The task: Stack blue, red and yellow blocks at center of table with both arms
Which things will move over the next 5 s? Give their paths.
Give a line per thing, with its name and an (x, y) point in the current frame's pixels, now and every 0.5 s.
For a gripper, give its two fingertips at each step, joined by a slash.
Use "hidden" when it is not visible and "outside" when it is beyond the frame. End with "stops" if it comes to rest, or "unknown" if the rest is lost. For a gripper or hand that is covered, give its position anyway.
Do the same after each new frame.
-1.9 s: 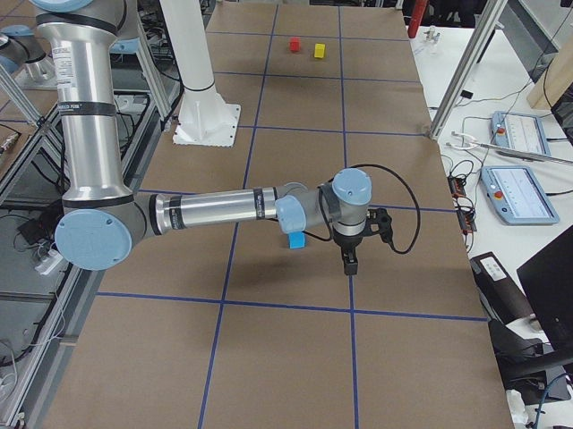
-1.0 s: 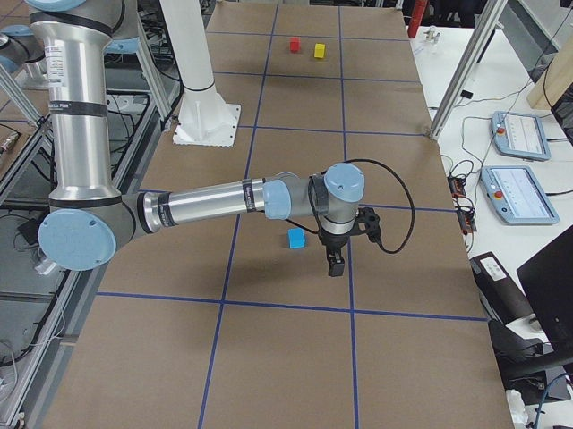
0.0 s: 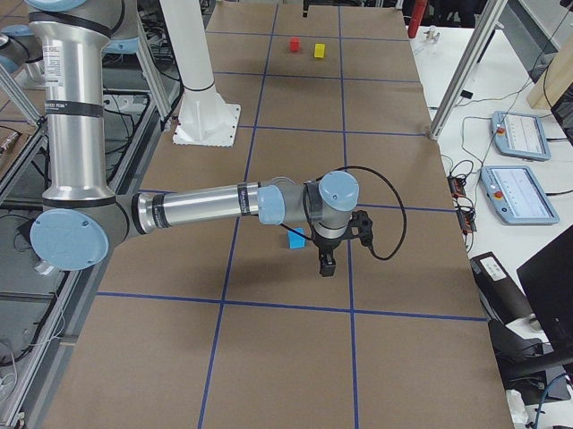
blue block: (296, 238) (296, 238) (296, 238) (297, 237) (297, 236) (301, 218) (313, 163) (320, 127) (319, 122) (317, 124) (315, 126)
robot's right gripper: (318, 242)/(323, 271) (316, 235)/(320, 261) (303, 226)/(304, 250) (293, 226)/(296, 248) (293, 229)/(296, 248) (304, 214)/(306, 226) (318, 153)/(317, 163) (321, 120)/(319, 128) (318, 118)/(316, 126) (315, 120)/(313, 128) (314, 121)/(313, 129)

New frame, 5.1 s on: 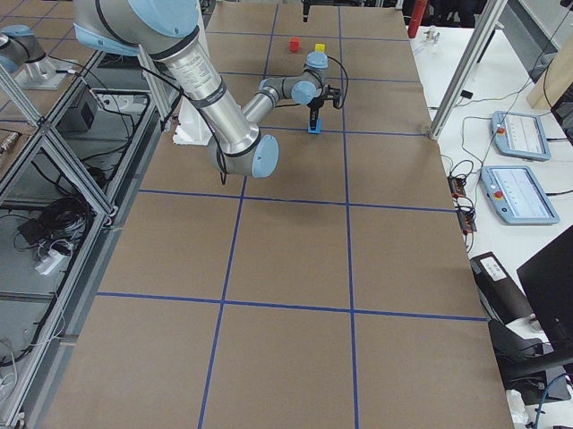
red block: (295, 44) (295, 44) (295, 44) (295, 44) (295, 44) (295, 44) (295, 45) (308, 59) (320, 74) (329, 88) (324, 99)
robot's left gripper: (306, 14)/(305, 21) (306, 14)/(305, 21) (306, 15)/(305, 22) (303, 25)/(301, 33) (299, 34)/(297, 41) (296, 39)/(293, 46) (296, 43)/(295, 47) (313, 40)/(311, 44) (324, 54)/(322, 59) (334, 86)/(331, 94) (331, 103)/(328, 110)
robot's right gripper: (314, 121)/(313, 129) (314, 118)/(313, 130) (319, 112)/(317, 126) (320, 120)/(318, 136) (318, 129)/(315, 145) (317, 131)/(314, 147) (318, 135)/(315, 152) (322, 146)/(320, 163) (328, 160)/(326, 177) (331, 176)/(330, 194) (333, 200)/(334, 221)

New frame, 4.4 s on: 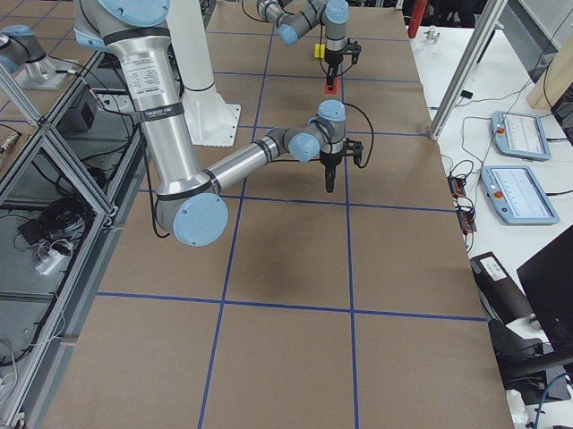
red block: (330, 86) (325, 97) (320, 107) (316, 113) stops
robot's left gripper: (333, 79)/(331, 86) (332, 101)/(330, 108) (323, 107)/(322, 114) (316, 110)/(315, 118) (315, 111)/(314, 118) (317, 111)/(316, 119) (316, 112)/(315, 119) (316, 112)/(315, 120) (316, 113)/(314, 120) (316, 111)/(314, 121) (318, 104)/(315, 116)
robot's right gripper: (330, 172)/(329, 189) (333, 197)/(334, 218) (332, 205)/(334, 227) (332, 207)/(333, 229) stops

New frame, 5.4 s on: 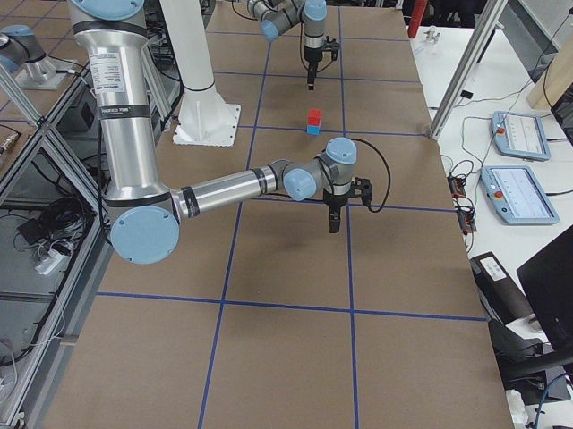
yellow block: hidden (320, 51) (320, 51) (320, 51) (319, 51) (319, 52) (316, 64) (314, 76) (315, 87) (317, 97) (317, 105)
robot's left gripper: (315, 80)/(312, 91) (314, 48)/(310, 58) (316, 38)/(312, 46) (319, 42)/(316, 50) (322, 45)/(319, 53) (321, 49)/(320, 54) (326, 52)/(327, 55) (318, 75)/(317, 82) (324, 96)/(323, 103) (324, 100)/(323, 107) (322, 101)/(321, 109)
robot's right gripper: (332, 210)/(333, 231) (332, 210)/(333, 231) (332, 209)/(333, 231) (332, 209)/(334, 230) (332, 209)/(334, 230) (332, 208)/(334, 230) (332, 209)/(333, 231) (329, 225)/(331, 249) (327, 233)/(328, 258) stops

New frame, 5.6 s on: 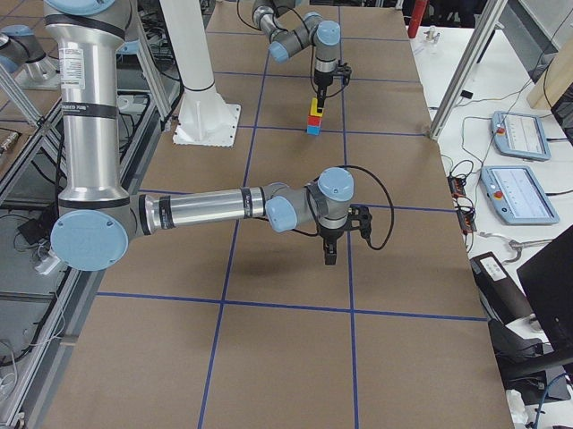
robot's left gripper: (321, 104)/(320, 112) (321, 104)/(319, 111) (320, 103)/(319, 111) (320, 103)/(319, 111) (320, 103)/(319, 111) (321, 103)/(320, 111) (322, 98)/(320, 111) (319, 78)/(316, 89) (322, 33)/(317, 43) (332, 1)/(328, 7) outside/(325, 3)
robot's right gripper: (327, 235)/(328, 261) (327, 235)/(328, 261) (327, 236)/(328, 262) (326, 236)/(328, 262) (326, 236)/(328, 262) (326, 237)/(328, 262) (326, 237)/(327, 263) (328, 235)/(330, 261) (341, 227)/(343, 254) (339, 235)/(341, 264) (334, 237)/(336, 266)

